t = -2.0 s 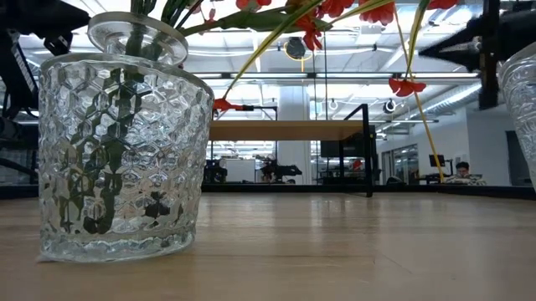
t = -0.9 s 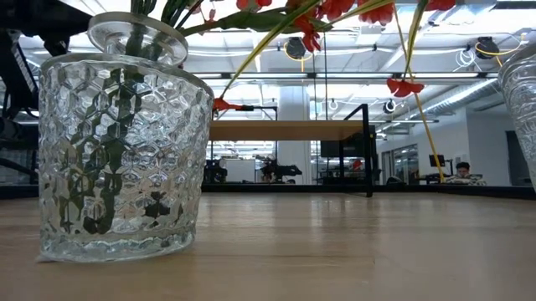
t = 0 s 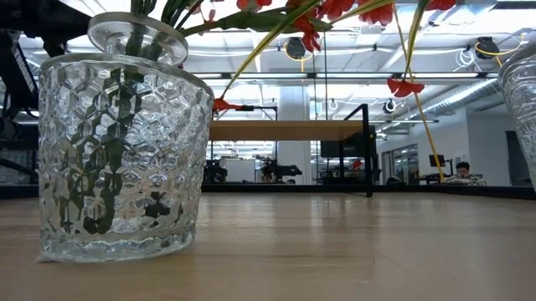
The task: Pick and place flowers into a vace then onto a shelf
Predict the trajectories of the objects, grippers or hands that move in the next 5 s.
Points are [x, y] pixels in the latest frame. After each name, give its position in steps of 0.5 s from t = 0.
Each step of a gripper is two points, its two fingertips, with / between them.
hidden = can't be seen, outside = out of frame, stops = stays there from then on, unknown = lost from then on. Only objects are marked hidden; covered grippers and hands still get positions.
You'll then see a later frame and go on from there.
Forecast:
glass vase with white tulip and red flowers: [521, 96] [521, 96] [515, 98] [509, 99] [505, 101] [517, 98] [520, 97] [519, 96] [512, 93] [512, 81] [503, 59]
robot's right gripper: outside outside outside outside outside outside outside outside outside/[511, 34] outside outside

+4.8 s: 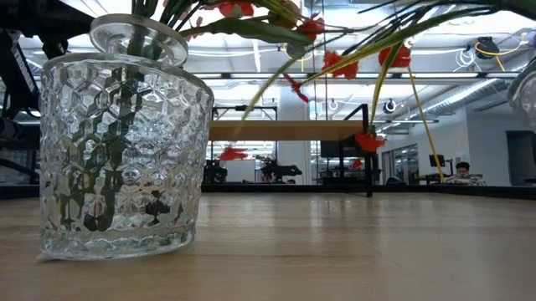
glass vase with white tulip and red flowers: [519, 71] [477, 40] [388, 27] [369, 44] [349, 61] [333, 76] [327, 79] [321, 81] [317, 84] [321, 83] [325, 83]
robot's right gripper: outside outside outside/[376, 2] outside/[351, 1] [327, 43]/[335, 46] [330, 78]/[337, 83] [319, 103]/[326, 107] [321, 120]/[328, 124] [322, 122]/[329, 126] [319, 115]/[328, 122] [322, 97]/[331, 104]

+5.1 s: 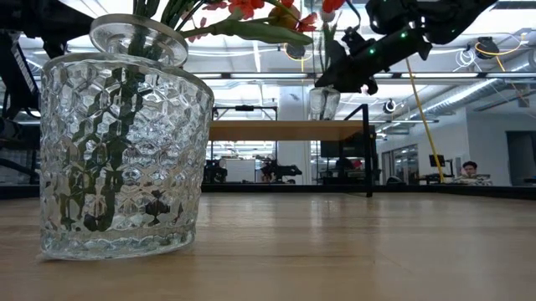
robot's left gripper: [119, 22]/[118, 19] [119, 22]/[118, 19] [119, 22]/[118, 19] [119, 22]/[118, 19] [121, 15]/[121, 11] outside outside outside outside [98, 24]/outside [115, 37]/outside
robot's right gripper: [323, 96]/[333, 102] [321, 89]/[330, 95] [319, 86]/[328, 93] [319, 82]/[327, 90] [342, 27]/[349, 42] [350, 28]/[356, 46] [365, 47]/[370, 68] [391, 35]/[392, 61] [394, 31]/[394, 56] [393, 34]/[394, 58] [390, 42]/[392, 66]

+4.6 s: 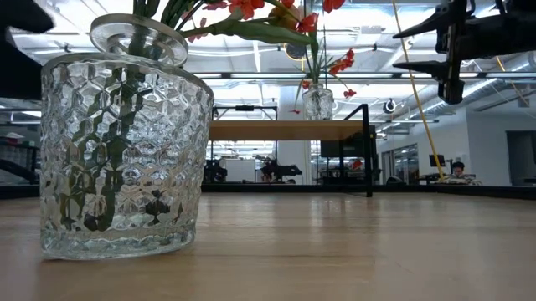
honeycomb glass vase with pink and red flowers: [131, 132] [131, 132] [131, 132] [146, 125] [149, 125] [153, 120] [204, 87] [222, 48] [221, 56] [220, 69] [220, 77]
robot's left gripper: [97, 20]/outside [115, 36]/outside [145, 27]/outside [177, 34]/outside [195, 53]/outside [194, 43]/outside [230, 38]/outside [237, 25]/[251, 1] [230, 52]/[243, 44] [227, 76]/[239, 70] [227, 107]/[239, 102]
robot's right gripper: [393, 36]/[394, 60] [389, 45]/[391, 68] [388, 46]/[391, 70] [387, 47]/[390, 71] [386, 51]/[390, 75] [386, 52]/[390, 76] [386, 52]/[390, 76] [387, 50]/[390, 74] [388, 50]/[390, 74] [386, 56]/[390, 79] [382, 68]/[388, 90]

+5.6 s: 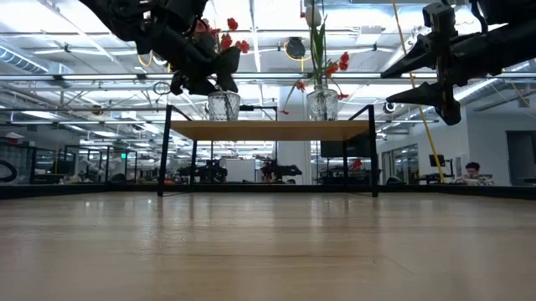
robot's left gripper: [232, 112]/[245, 107] [232, 113]/[245, 108] [235, 110]/[250, 103] [236, 104]/[255, 93] [228, 95]/[246, 85] [224, 94]/[244, 83] [230, 92]/[249, 80] [231, 89]/[249, 77] [230, 74]/[248, 60] [226, 68]/[244, 46] [216, 69]/[219, 64]
robot's right gripper: [382, 70]/[388, 92] [385, 84]/[392, 106] [383, 77]/[388, 99] [383, 77]/[388, 99] [383, 77]/[388, 99] [383, 77]/[388, 99] [383, 77]/[388, 99] [383, 77]/[388, 99] [383, 77]/[388, 99] [384, 76]/[388, 98] [389, 94]/[396, 115]

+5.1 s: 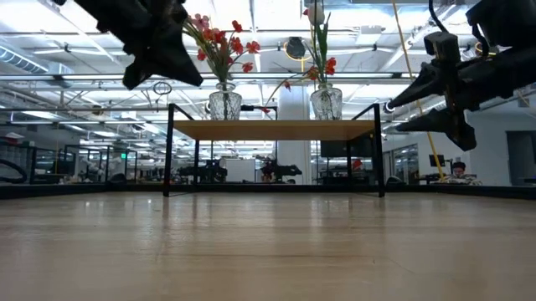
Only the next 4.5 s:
robot's left gripper: [212, 69]/[213, 68] [187, 52]/[187, 51] [157, 43]/[157, 42] [155, 48]/[154, 42] stops
robot's right gripper: [390, 96]/[398, 118] [391, 61]/[391, 61] [414, 51]/[414, 51] [416, 92]/[416, 92] [412, 88]/[412, 88] [409, 65]/[409, 65] stops

